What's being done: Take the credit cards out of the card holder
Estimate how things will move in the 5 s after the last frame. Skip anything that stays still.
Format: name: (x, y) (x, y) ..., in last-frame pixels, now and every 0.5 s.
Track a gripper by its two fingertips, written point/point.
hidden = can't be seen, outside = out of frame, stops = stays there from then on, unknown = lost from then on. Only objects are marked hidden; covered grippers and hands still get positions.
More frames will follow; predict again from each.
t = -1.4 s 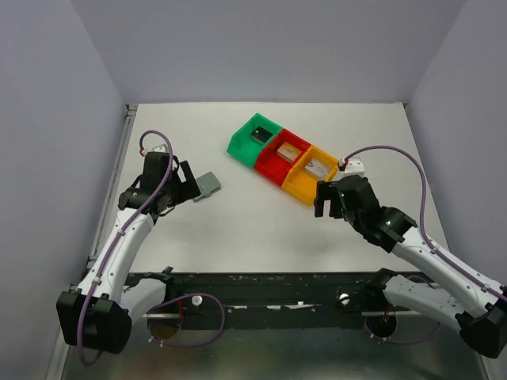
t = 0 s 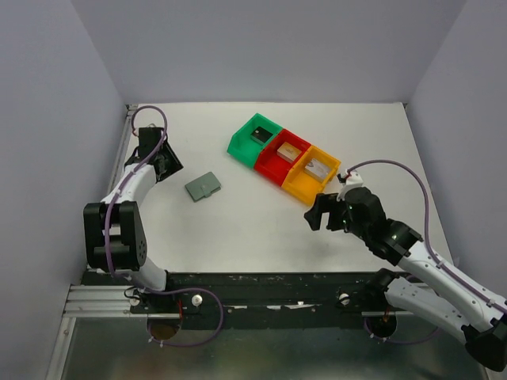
grey-green card holder: (203, 187) (204, 187) (205, 187) (215, 191) (225, 196) (227, 198) (227, 198) (227, 198) (228, 198) (229, 198) (238, 212)
robot's left gripper: (175, 170)/(181, 166) (182, 177)/(182, 177) (192, 179)/(192, 179) (199, 186)/(200, 186) (214, 201)/(216, 201) (208, 190)/(214, 187) (211, 190)/(216, 187) (214, 192)/(218, 189) (217, 196)/(221, 194) (217, 197)/(221, 195) (225, 206)/(228, 204)
robot's right gripper: (306, 214)/(330, 210) (304, 217)/(328, 214) (300, 220)/(323, 216) (299, 220)/(322, 217) (299, 223)/(321, 219) (274, 207)/(295, 204) (246, 195)/(267, 193) (241, 199)/(256, 198) (232, 205)/(247, 204) (233, 204)/(241, 204) (243, 214)/(247, 214)

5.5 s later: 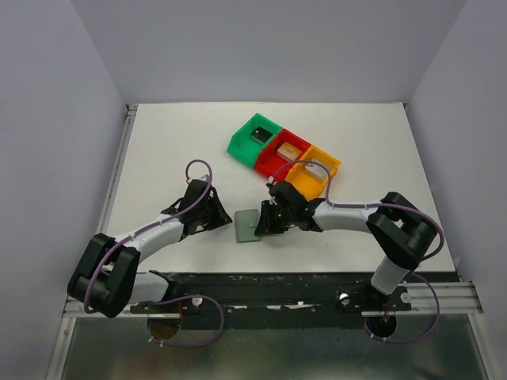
grey-green card holder: (248, 226) (248, 226) (248, 226) (247, 226) (248, 226) (254, 222) (260, 216) (258, 217) (256, 217) (255, 215) (253, 214)
robot's left gripper: (228, 221)/(232, 220) (230, 219)/(236, 217) (233, 221)/(237, 219) (234, 225)/(238, 224) (235, 224)/(239, 223) (225, 215)/(237, 210) (225, 208)/(238, 203) (241, 204)/(249, 203) (243, 206)/(250, 204) (248, 203)/(252, 202) (247, 200)/(249, 200)
robot's right gripper: (256, 233)/(261, 233) (257, 234)/(267, 233) (255, 235)/(263, 236) (256, 237)/(261, 237) (257, 237)/(257, 237) (260, 232)/(260, 232) (264, 223)/(264, 223) stops

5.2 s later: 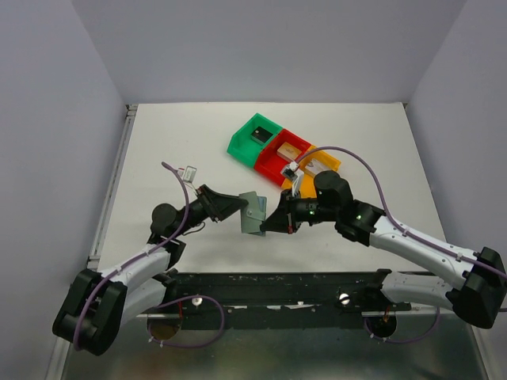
grey-green card holder: (253, 214) (253, 215) (253, 215) (252, 215) (253, 218) (255, 222) (254, 224) (253, 221) (248, 207) stops
robot's left gripper: (246, 199)/(247, 200) (245, 200)/(245, 200) (245, 203)/(245, 203) (244, 200)/(244, 200) (241, 197)/(245, 201) (248, 202)/(249, 207) (249, 206)/(249, 207) (248, 207)/(248, 207) (240, 192)/(240, 192) (236, 188)/(240, 192) (235, 190)/(238, 197)
robot's right gripper: (261, 225)/(261, 225) (262, 228)/(265, 225) (264, 221)/(276, 215) (256, 218)/(265, 215) (255, 219)/(257, 218) (260, 227)/(260, 225) (258, 229)/(259, 227) (257, 227)/(259, 220) (256, 222)/(258, 218) (252, 218)/(253, 217) (254, 223)/(254, 222)

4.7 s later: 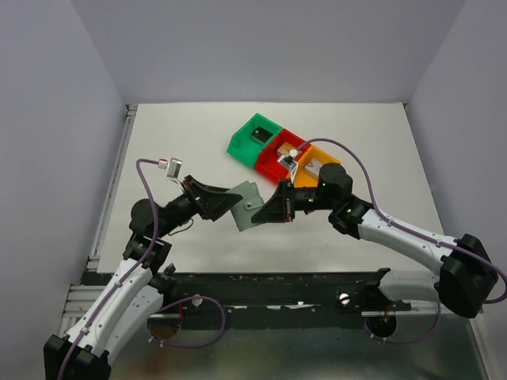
robot's left gripper: (234, 189)/(241, 194) (237, 190)/(238, 198) (239, 192)/(237, 202) (241, 195)/(240, 198) (246, 196)/(246, 196) (244, 195)/(244, 195) (243, 193)/(244, 193) (243, 193)/(243, 193) (237, 189)/(237, 189) (239, 181)/(239, 181) (240, 184)/(240, 184)
robot's right gripper: (252, 219)/(253, 218) (256, 224)/(255, 223) (256, 226)/(255, 225) (255, 224)/(254, 223) (257, 226)/(255, 224) (258, 226)/(256, 221) (256, 222)/(256, 221) (256, 222)/(256, 220) (262, 208)/(270, 199) (254, 207)/(270, 196) (257, 200)/(275, 189)

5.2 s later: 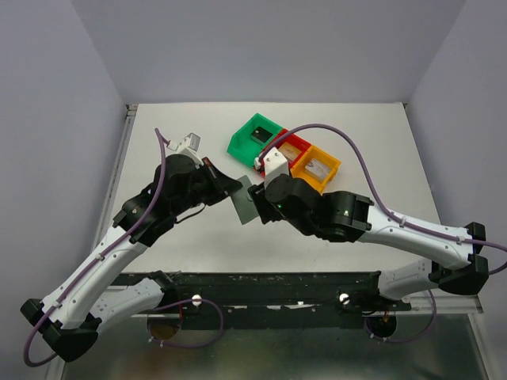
grey-green card holder: (246, 199) (246, 202) (247, 204) (248, 205) (249, 204) (249, 205) (248, 206) (247, 213) (250, 210) (252, 212) (253, 217)
robot's left gripper: (240, 184)/(240, 184) (241, 186)/(241, 186) (244, 189)/(244, 189) (243, 190)/(243, 190) (244, 190)/(244, 190) (244, 190)/(244, 190) (243, 191)/(243, 191) (242, 197)/(242, 197) (246, 194)/(246, 194) (245, 198)/(245, 198) (246, 204)/(246, 204)
robot's right gripper: (255, 201)/(273, 190) (251, 205)/(268, 193) (249, 202)/(264, 192) (251, 201)/(260, 195) (254, 200)/(255, 199) (256, 199)/(256, 199) (268, 198)/(268, 198) (272, 202)/(292, 191) (254, 222)/(259, 215) (266, 216)/(270, 211) (269, 214)/(277, 207)

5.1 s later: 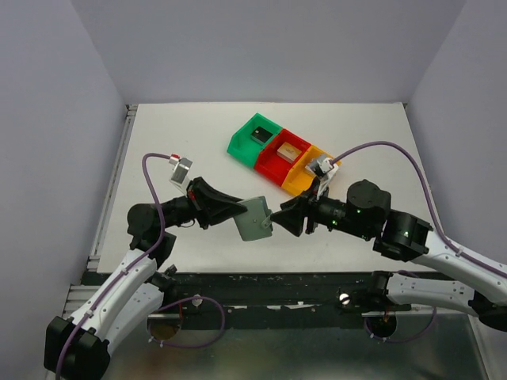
grey-green card holder: (253, 218) (253, 223) (253, 224) (252, 224) (250, 209) (237, 200) (236, 203) (237, 203) (238, 203) (239, 204) (245, 211)
robot's left gripper: (246, 205)/(246, 205) (245, 208)/(245, 208) (246, 210)/(246, 210) (244, 213)/(244, 213) (242, 195)/(242, 195) (231, 185)/(231, 185) (231, 189)/(231, 189) (232, 188)/(232, 188) (233, 188)/(233, 188) (234, 189)/(234, 189) (237, 197)/(237, 197)
robot's right gripper: (271, 215)/(280, 205) (264, 218)/(273, 206) (264, 220)/(273, 207) (268, 216)/(277, 203) (273, 211)/(287, 194) (253, 199)/(272, 184) (249, 199)/(265, 189) (252, 202)/(268, 191) (251, 206)/(264, 197) (256, 201)/(257, 201) (269, 202)/(269, 202)

